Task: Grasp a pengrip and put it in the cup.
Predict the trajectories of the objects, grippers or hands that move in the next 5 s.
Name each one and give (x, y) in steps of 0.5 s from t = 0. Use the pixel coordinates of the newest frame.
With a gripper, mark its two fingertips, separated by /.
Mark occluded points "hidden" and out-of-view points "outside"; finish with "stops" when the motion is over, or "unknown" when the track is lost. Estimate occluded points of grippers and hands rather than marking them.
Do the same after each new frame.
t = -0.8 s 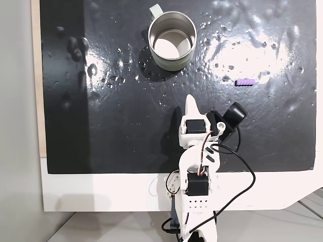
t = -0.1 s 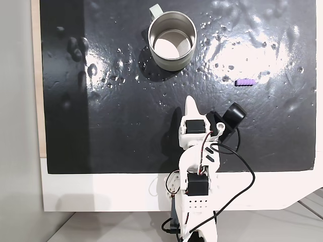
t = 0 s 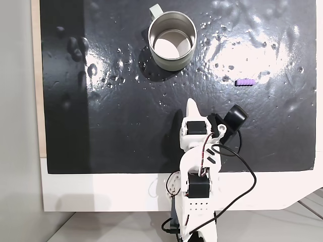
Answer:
purple pengrip: (245, 82) (245, 82) (245, 82) (245, 82) (245, 82) (245, 82) (245, 82) (244, 84) (242, 90) hidden hidden
gripper: (196, 101)/(196, 101) (207, 103)/(207, 103) (235, 100)/(236, 95) (254, 93)/(260, 71) (249, 95)/(252, 76) (249, 92)/(251, 76) (249, 92)/(252, 78) (247, 87)/(247, 84) (245, 90)/(245, 90) (259, 89)/(260, 88) (212, 52)/(212, 52)

